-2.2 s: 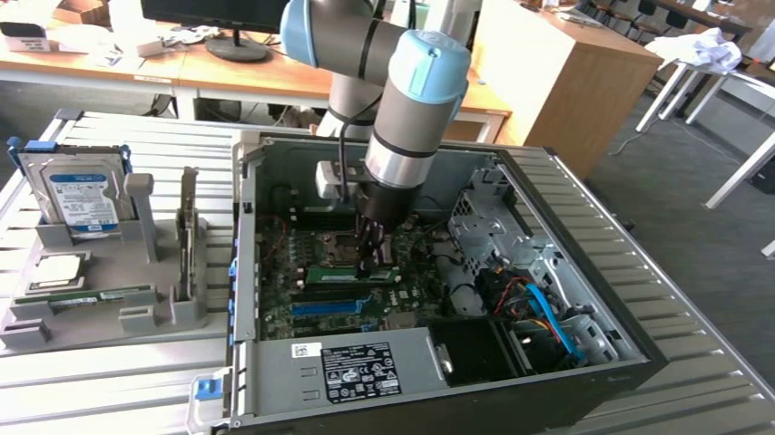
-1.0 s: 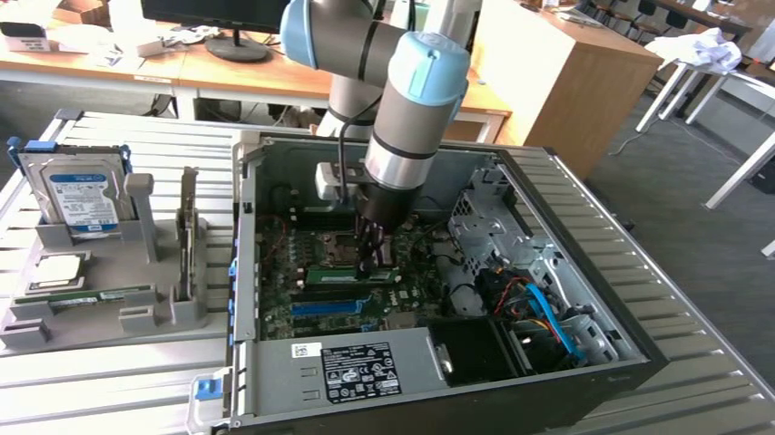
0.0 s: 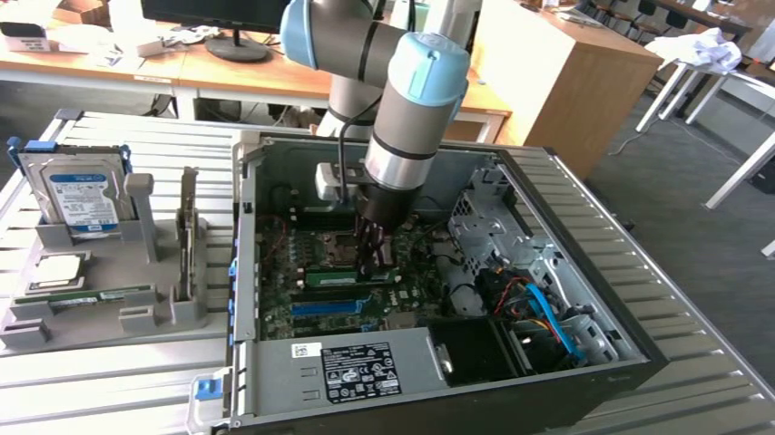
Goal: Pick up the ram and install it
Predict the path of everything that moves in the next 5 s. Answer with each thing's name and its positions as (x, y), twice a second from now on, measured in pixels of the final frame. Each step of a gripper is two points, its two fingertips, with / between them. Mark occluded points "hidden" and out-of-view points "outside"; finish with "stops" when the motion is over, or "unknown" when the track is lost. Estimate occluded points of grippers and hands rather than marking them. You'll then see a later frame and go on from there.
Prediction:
gripper: (361, 275)/(362, 280) (360, 273)/(363, 282) (361, 269)/(363, 278) (362, 268)/(363, 272) (363, 268)/(363, 268) (368, 268)/(368, 268) (377, 267)/(377, 268) (388, 267)/(388, 267) (399, 266)/(399, 267) (410, 266)/(410, 266) (412, 266)/(412, 266)

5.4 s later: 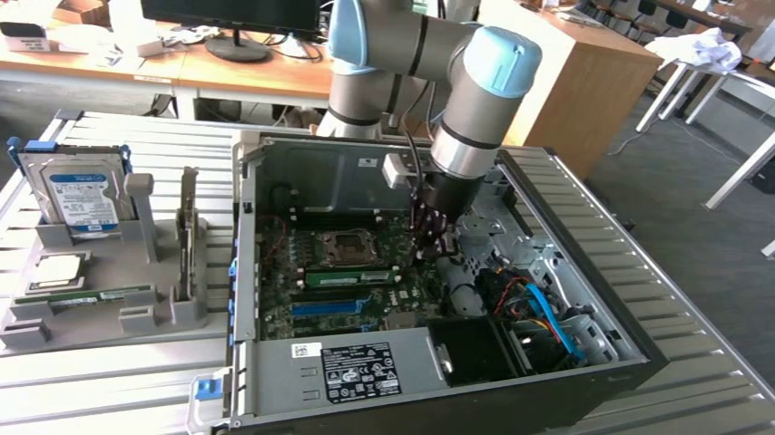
gripper: (416, 266)/(416, 266) (418, 266)/(418, 266) (418, 264)/(418, 264) (417, 262)/(417, 262) (419, 256)/(419, 256) (423, 245)/(423, 245) (427, 235)/(427, 235) stops

